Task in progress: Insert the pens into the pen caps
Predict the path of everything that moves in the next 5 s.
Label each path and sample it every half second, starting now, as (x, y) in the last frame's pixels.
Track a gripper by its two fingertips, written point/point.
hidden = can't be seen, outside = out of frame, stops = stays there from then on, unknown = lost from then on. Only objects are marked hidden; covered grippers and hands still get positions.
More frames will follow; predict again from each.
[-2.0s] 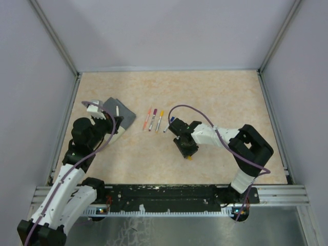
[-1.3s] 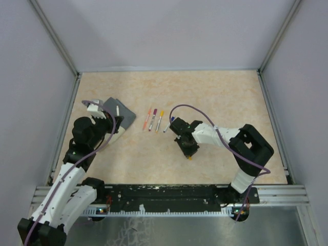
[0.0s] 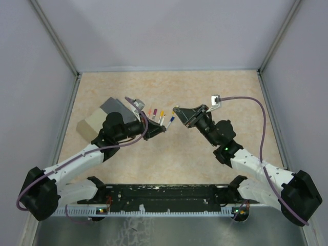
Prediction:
robot's right gripper: (175, 107)/(176, 107) (172, 108)/(173, 108) (171, 110)/(172, 110) (170, 112)/(170, 112) (168, 113)/(169, 112) (168, 115)/(169, 114) (170, 116)/(171, 115) (171, 120)/(177, 119) (174, 109)/(180, 108) (169, 103)/(174, 101) (165, 107)/(168, 106)

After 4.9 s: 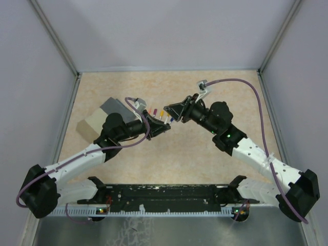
white pen: (167, 119) (168, 118) (171, 122) (170, 117) (169, 111) (171, 118) (179, 114) (179, 123) hidden hidden hidden
yellow pen cap: (169, 111) hidden (173, 117) (172, 111) (171, 103) (174, 111) (183, 107) (182, 117) (181, 119) (180, 121) hidden
robot's left gripper: (170, 126)/(170, 126) (171, 125)/(171, 125) (174, 128)/(174, 128) (176, 130)/(176, 130) (174, 117)/(174, 117) (175, 124)/(175, 124) (180, 121)/(180, 121) (177, 130)/(177, 130) (175, 130)/(175, 130) (173, 131)/(175, 132) (172, 129)/(177, 131)
robot's right gripper: (164, 107)/(169, 105) (166, 108)/(167, 108) (169, 114)/(170, 113) (173, 115)/(174, 115) (175, 111)/(179, 109) (182, 123)/(189, 120) (189, 128)/(199, 129) (199, 131)/(207, 134) (195, 136)/(202, 138) stops

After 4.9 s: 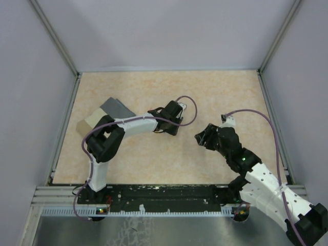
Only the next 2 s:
robot's left gripper: (173, 131)/(176, 133) (173, 113)/(179, 116) (145, 106)/(153, 107) (118, 109)/(135, 110) (111, 117)/(128, 117)
robot's right gripper: (196, 135)/(204, 137) (196, 132)/(208, 135) (194, 129)/(209, 131) (199, 119)/(215, 119) (204, 119)/(220, 119)

